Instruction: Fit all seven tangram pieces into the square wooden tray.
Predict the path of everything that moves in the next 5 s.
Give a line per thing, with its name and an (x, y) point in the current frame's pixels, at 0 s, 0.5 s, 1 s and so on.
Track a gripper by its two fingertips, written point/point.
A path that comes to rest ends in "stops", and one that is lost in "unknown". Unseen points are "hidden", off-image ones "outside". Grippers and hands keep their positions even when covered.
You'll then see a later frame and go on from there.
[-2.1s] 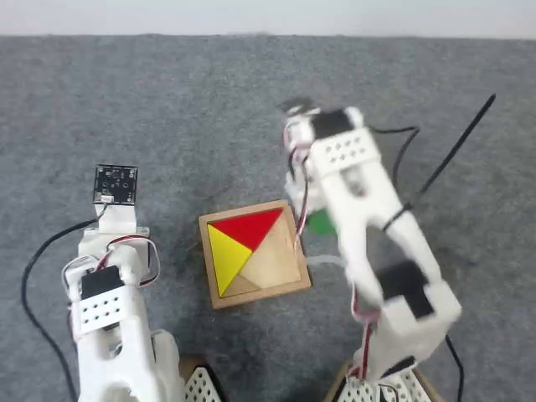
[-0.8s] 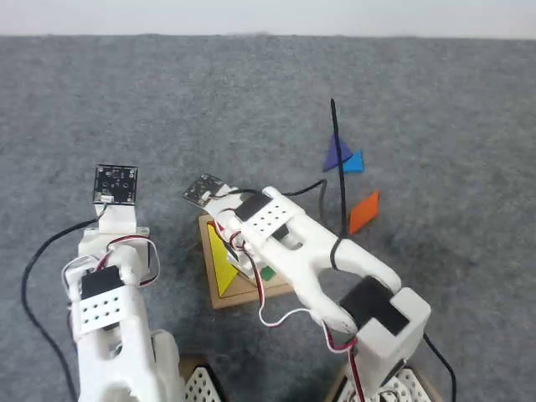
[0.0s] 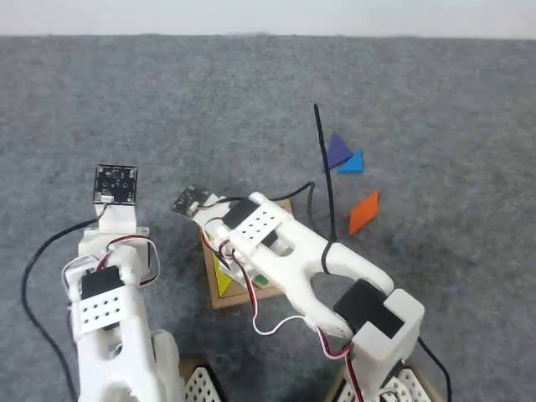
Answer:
small blue triangle: (353, 164) (353, 164) (353, 164) (353, 164) (353, 164) (353, 164) (353, 164) (352, 165) (350, 167) (349, 172) (348, 182)
purple triangle: (337, 152) (337, 152) (337, 152) (337, 152) (337, 152) (337, 152) (337, 152) (335, 152) (328, 153) (321, 153) (321, 153)
right gripper: (251, 279)/(271, 259) (254, 272)/(274, 253) (259, 259)/(275, 245) (258, 262)/(272, 250) (277, 241)/(291, 231) (313, 202)/(329, 197) (348, 163)/(367, 162) (349, 155)/(371, 154) (343, 157)/(368, 156) (339, 167)/(365, 164) (342, 179)/(366, 175)

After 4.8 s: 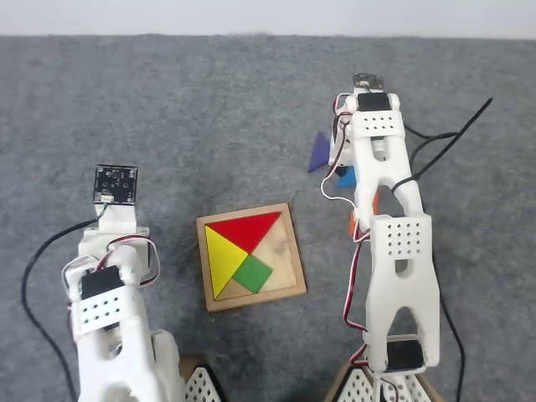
small blue triangle: (350, 178) (348, 183) (348, 182) (346, 183) (343, 183) (345, 181) (342, 186) (331, 204) (317, 219) (299, 230) (291, 236)
right gripper: (342, 176)/(366, 173) (342, 178)/(366, 175) (344, 179)/(366, 176) (341, 186)/(361, 182) (336, 185)/(354, 180) (337, 182)/(354, 177) (332, 187)/(349, 181) (321, 206)/(338, 199) (307, 223)/(324, 214) (290, 235)/(306, 226) (283, 243)/(298, 232)

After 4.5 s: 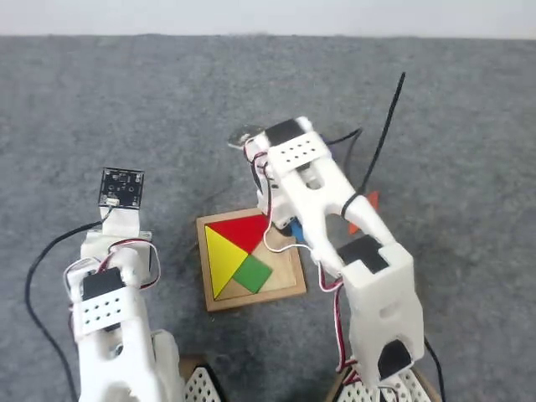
small blue triangle: (299, 230) (291, 236) (282, 242) (276, 246) hidden hidden hidden hidden hidden (262, 250) (262, 250)
right gripper: (290, 235)/(306, 226) (283, 243)/(298, 232) (275, 250)/(291, 239) (269, 256)/(284, 244) (263, 261)/(279, 248) (258, 264)/(276, 251) (257, 263)/(276, 250) (258, 259)/(277, 246) (260, 252)/(279, 240) (262, 244)/(282, 233) (302, 184)/(322, 177)

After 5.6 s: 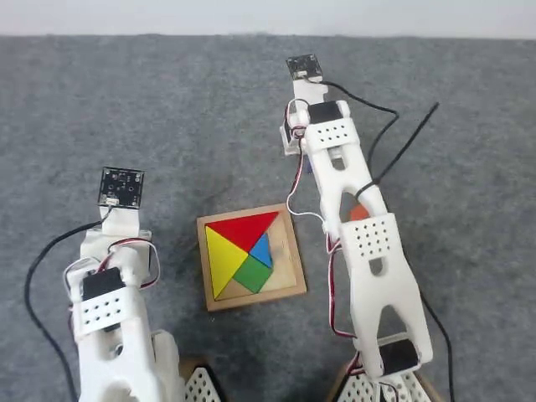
purple triangle: (321, 153) (321, 155) (321, 158) (321, 163) (320, 174) (319, 184) (318, 188) (314, 197) stops
right gripper: (303, 156)/(326, 151) (309, 169)/(332, 164) (312, 162)/(334, 155) (313, 159)/(334, 151) (312, 162)/(333, 152) (312, 165)/(333, 154) (311, 185)/(332, 174) (302, 199)/(323, 189) stops

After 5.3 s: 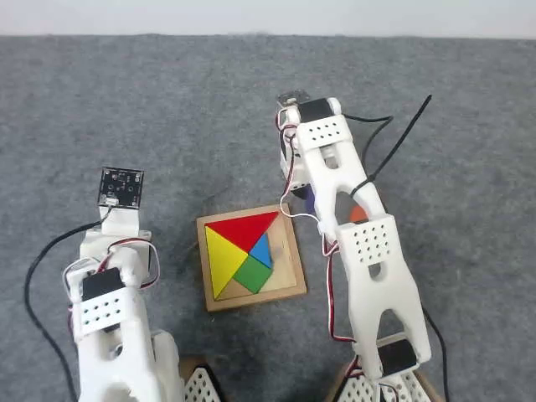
purple triangle: (315, 198) (316, 198) (316, 198) (316, 198) (316, 198) (316, 199) (318, 198) (324, 202) (312, 239) (287, 270) (278, 274)
right gripper: (304, 199)/(324, 191) (305, 199)/(326, 192) (305, 198)/(326, 192) (306, 198)/(327, 193) (306, 200)/(327, 195) (307, 202)/(327, 196) (308, 201)/(328, 196) (314, 203)/(333, 197) (300, 244)/(319, 235) (276, 275)/(294, 263) (267, 279)/(285, 266)

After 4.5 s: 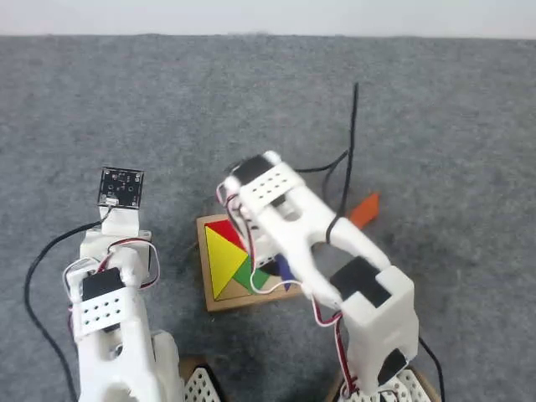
purple triangle: (287, 270) (278, 274) (281, 272) (284, 270) (284, 276) (280, 281) (279, 282) (278, 281) (277, 281) hidden (277, 281)
right gripper: (276, 275)/(294, 263) (267, 279)/(285, 266) (268, 278)/(288, 264) (292, 253)/(307, 242) (296, 264)/(307, 255) (288, 279)/(298, 270) (291, 287)/(301, 277) (278, 285)/(288, 276) (268, 272)/(278, 263) (273, 285)/(282, 276) (274, 284)/(284, 275)

